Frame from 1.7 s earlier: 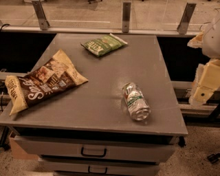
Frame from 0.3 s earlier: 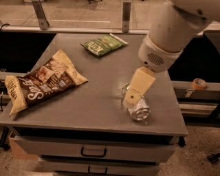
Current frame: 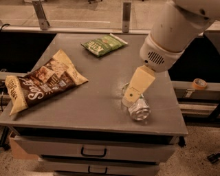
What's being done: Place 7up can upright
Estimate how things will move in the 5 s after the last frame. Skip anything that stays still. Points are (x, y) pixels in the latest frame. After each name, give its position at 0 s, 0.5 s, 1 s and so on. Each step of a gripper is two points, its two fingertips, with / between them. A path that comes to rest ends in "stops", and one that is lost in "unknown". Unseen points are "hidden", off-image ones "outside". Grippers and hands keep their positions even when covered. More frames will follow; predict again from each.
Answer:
silver and green 7up can: (136, 101) (136, 101) (136, 101) (136, 101) (136, 101) (136, 101) (137, 101) (136, 91) (134, 72) (132, 58) (130, 57)
robot gripper with yellow fingers: (126, 104)/(145, 56) (121, 102)/(145, 58) (113, 99)/(147, 64) (107, 96)/(150, 72) (107, 97)/(155, 81) (115, 101)/(151, 89) (123, 101)/(146, 93) (121, 90)/(142, 81) (120, 69)/(137, 61) (118, 53)/(131, 46) (117, 52)/(129, 45)

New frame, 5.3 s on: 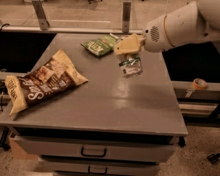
silver and green 7up can: (129, 56) (122, 58) (116, 51) (119, 49) (121, 48) (124, 47) (128, 49) (130, 53) (132, 56) (134, 59) (139, 62)
robot gripper with yellow fingers: (115, 51)/(126, 45) (110, 52)/(118, 45) (106, 45)/(113, 39) (109, 46)/(117, 37) (111, 48)/(120, 34) (114, 49)/(123, 33) (118, 51)/(126, 35) (121, 54)/(129, 39) (123, 58)/(131, 43) (126, 63)/(134, 44) (130, 73)/(142, 42)

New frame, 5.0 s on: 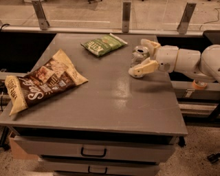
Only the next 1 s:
robot gripper with yellow fingers: (130, 73)/(142, 42) (137, 61)/(156, 21) (144, 50)/(170, 1)

